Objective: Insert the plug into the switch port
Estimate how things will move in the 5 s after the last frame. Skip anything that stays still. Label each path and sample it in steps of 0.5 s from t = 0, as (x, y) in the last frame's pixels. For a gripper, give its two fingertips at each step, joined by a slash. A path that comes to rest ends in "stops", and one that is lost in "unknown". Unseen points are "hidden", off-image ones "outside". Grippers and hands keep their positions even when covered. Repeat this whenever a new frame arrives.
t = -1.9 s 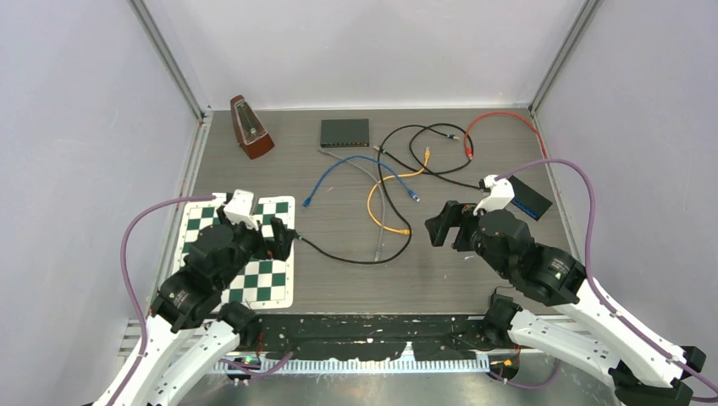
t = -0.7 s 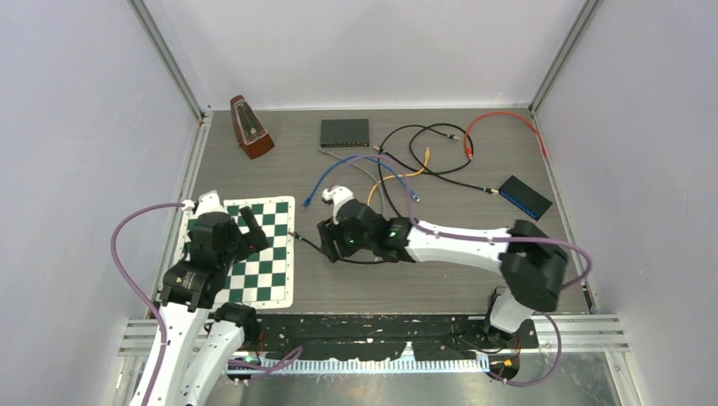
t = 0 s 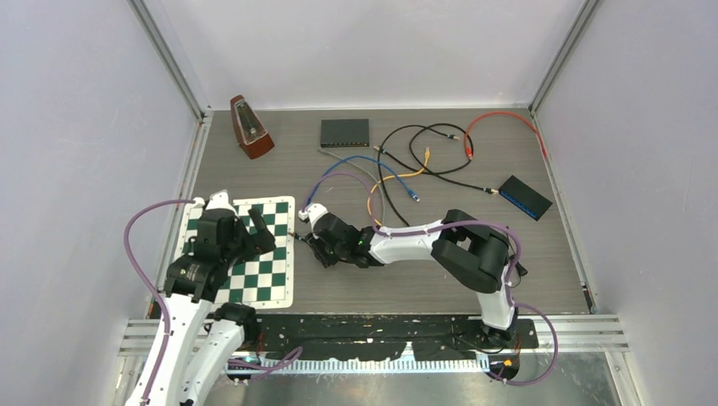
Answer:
long black cable with plug: (384, 202) (391, 204) (396, 208) (398, 211) (398, 211) (399, 213) (401, 217) stops
robot's left gripper: (240, 249)/(272, 237) (263, 245)/(293, 235) (300, 219)/(318, 219) (320, 220)/(330, 223) (323, 223)/(330, 225) (326, 226)/(327, 227) (329, 229)/(330, 230) (331, 233)/(332, 234) stops
robot's right gripper: (318, 256)/(323, 251) (348, 246)/(349, 246) (365, 249)/(365, 248) (362, 254)/(362, 253) (361, 256)/(361, 256) (354, 267)/(361, 255) (343, 245)/(347, 232) (337, 251)/(337, 246) (336, 249)/(336, 245) (335, 249)/(335, 241) (334, 243)/(333, 235)

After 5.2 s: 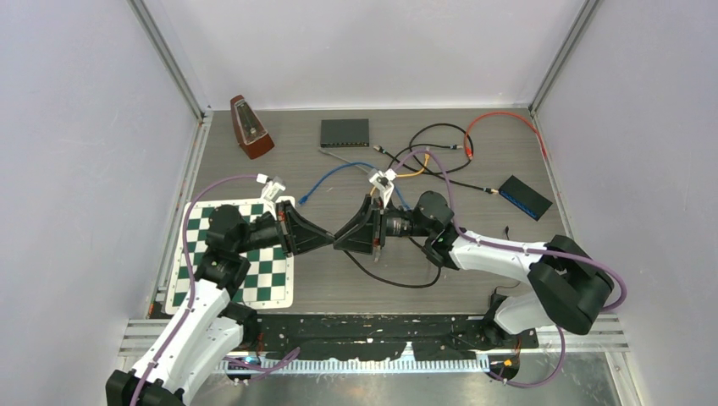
long black cable with plug: (402, 219) (402, 219) (416, 220) (432, 225) (435, 225) (434, 224) (433, 222) (433, 223) (433, 218) (428, 203) (422, 192)
blue cable: (357, 181) (357, 181) (355, 184) (361, 188) (365, 190) (368, 191) stops
robot's left gripper: (332, 236)/(332, 238) (332, 236)/(332, 238) (311, 199)/(332, 200) (316, 154)/(337, 148) (321, 124)/(341, 116) (325, 117)/(338, 104) (328, 129)/(340, 117) (329, 146)/(342, 135) (329, 148)/(341, 139) (313, 162)/(327, 156) (309, 143)/(323, 136)
robot's right gripper: (334, 245)/(333, 237) (336, 247)/(336, 247) (374, 222)/(375, 221) (408, 214)/(409, 213) (408, 212)/(410, 211) (409, 203)/(410, 203) (413, 193)/(414, 193) (419, 198)/(420, 197) (411, 185)/(413, 185) (412, 157)/(414, 156) (392, 139)/(393, 139)

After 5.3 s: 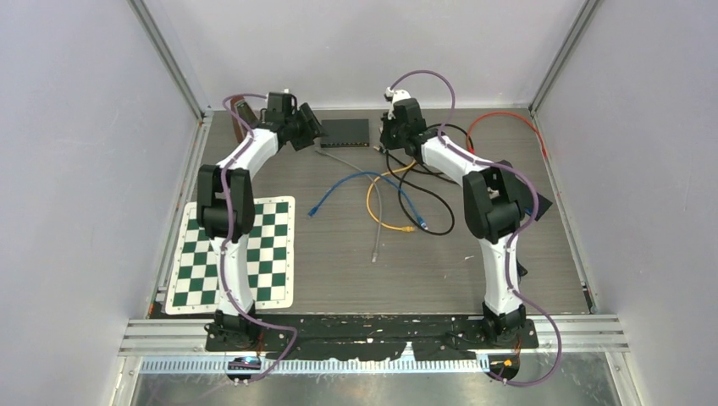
black network switch: (344, 132) (344, 132) (344, 132) (344, 132) (344, 132) (343, 137) (344, 156) (345, 176) stops
long black cable with plug: (420, 186) (416, 180) (412, 176) (409, 177) (406, 177) (408, 179) (412, 188) (416, 198) (414, 211) stops
blue cable: (370, 192) (370, 192) (370, 192) (370, 192) (370, 192) (370, 193) (371, 204) (371, 214) stops
gray cable: (362, 195) (362, 194) (361, 194) (361, 194) (361, 194) (363, 197) (369, 210) (375, 222) stops
robot's left gripper: (314, 142)/(326, 133) (316, 135)/(326, 125) (319, 133)/(328, 123) (320, 133)/(329, 124) (320, 140)/(328, 130) (321, 149)/(328, 141) (325, 177)/(331, 171) (322, 195)/(329, 189) (309, 167)/(319, 161) (323, 152)/(331, 145) (334, 165)/(342, 159)
robot's right gripper: (385, 139)/(386, 139) (381, 138)/(382, 138) (378, 139)/(379, 140) (374, 139)/(375, 139) (372, 138)/(373, 139) (370, 141)/(371, 141) (373, 159)/(374, 160) (379, 168)/(380, 168) (377, 186)/(378, 185) (382, 184)/(383, 183) (375, 186)/(376, 185)

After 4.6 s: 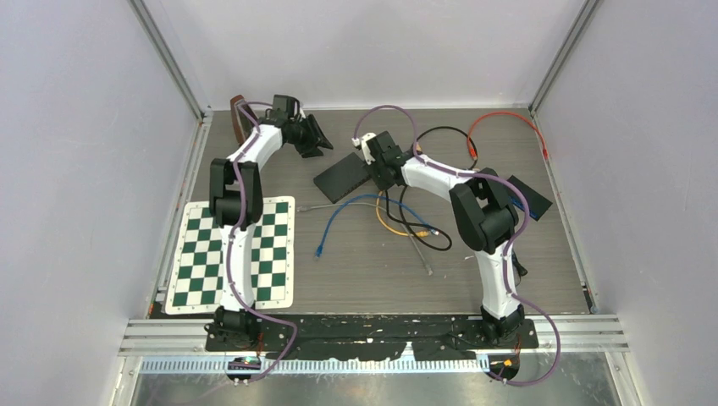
black network switch: (341, 177) (342, 179) (341, 184) (332, 191) (334, 193) (347, 191) (353, 189) stops
long black cable with plug: (413, 211) (412, 211) (413, 213) (408, 217) (406, 219) (413, 221) (419, 223) stops
blue cable: (371, 215) (371, 217) (373, 225) (373, 231) stops
robot's left gripper: (323, 153)/(332, 147) (334, 166)/(342, 159) (332, 179)/(340, 173) (328, 176)/(338, 171) (328, 180)/(338, 175) (328, 173)/(339, 168) (333, 175)/(343, 168) (342, 177)/(352, 170) stops
robot's right gripper: (382, 184)/(383, 184) (375, 186)/(376, 186) (372, 192)/(373, 192) (358, 206)/(359, 205) (356, 209)/(357, 209) (371, 207)/(372, 206) (378, 207)/(379, 206) (391, 200)/(392, 199) (385, 193)/(386, 192) (386, 195)/(387, 195) (387, 202)/(388, 201)

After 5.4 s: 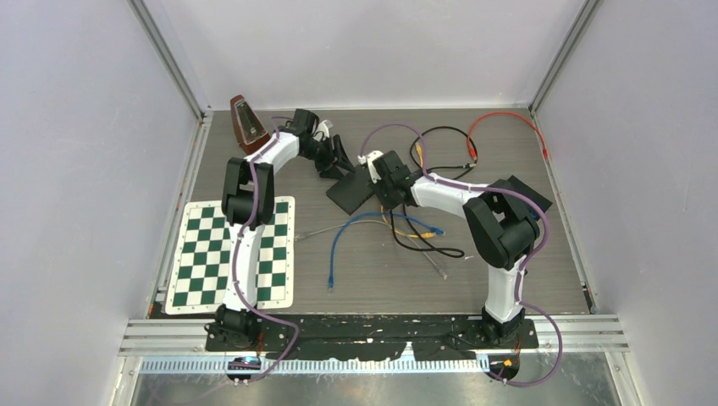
black network switch: (353, 188) (350, 188) (346, 187) (341, 188) (339, 188) (339, 188) (339, 188) (339, 188) (338, 189) (337, 192) (333, 199)
robot's left gripper: (345, 177)/(354, 170) (345, 176)/(354, 169) (342, 173)/(352, 167) (338, 175)/(348, 170) (336, 174)/(346, 170) (334, 175)/(344, 170) (333, 174)/(344, 169) (333, 174)/(344, 169) (334, 174)/(345, 169) (333, 180)/(342, 178) (332, 185)/(341, 183)
robot's right gripper: (386, 203)/(387, 202) (383, 198)/(384, 197) (378, 198)/(379, 197) (372, 198)/(373, 197) (371, 197)/(372, 197) (370, 197)/(372, 196) (371, 196)/(372, 195) (372, 194)/(373, 193) (369, 195)/(370, 194) (369, 200)/(370, 199) (363, 209)/(364, 208)

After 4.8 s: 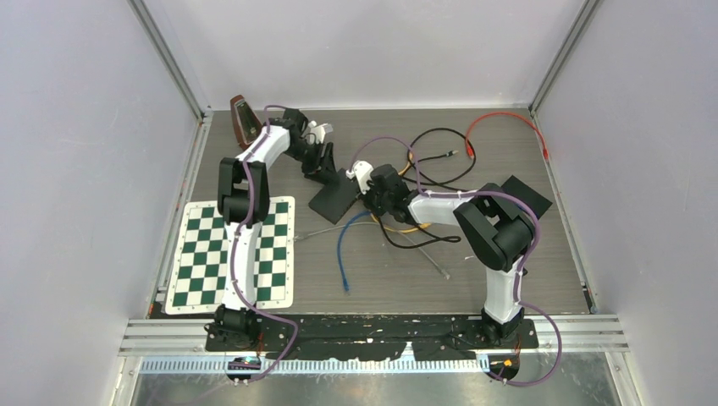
black network switch: (334, 196) (332, 202) (331, 203) (331, 203) (331, 203) (332, 201) (335, 193) (339, 186) (343, 186) stops
robot's left gripper: (332, 183)/(340, 182) (331, 188)/(339, 186) (331, 190)/(338, 188) (331, 191)/(338, 190) (331, 191)/(338, 191) (330, 190)/(338, 190) (335, 181)/(344, 180) (336, 168)/(346, 166) (326, 180)/(338, 179) (339, 224)/(351, 227) (348, 230)/(350, 231)
robot's right gripper: (367, 204)/(367, 203) (364, 209)/(365, 208) (363, 209)/(364, 208) (362, 209)/(363, 208) (361, 208)/(362, 207) (360, 206)/(361, 205) (365, 201)/(366, 200) (358, 183)/(368, 175) (374, 160)/(387, 155) (400, 182)/(415, 180) (410, 184)/(425, 181)

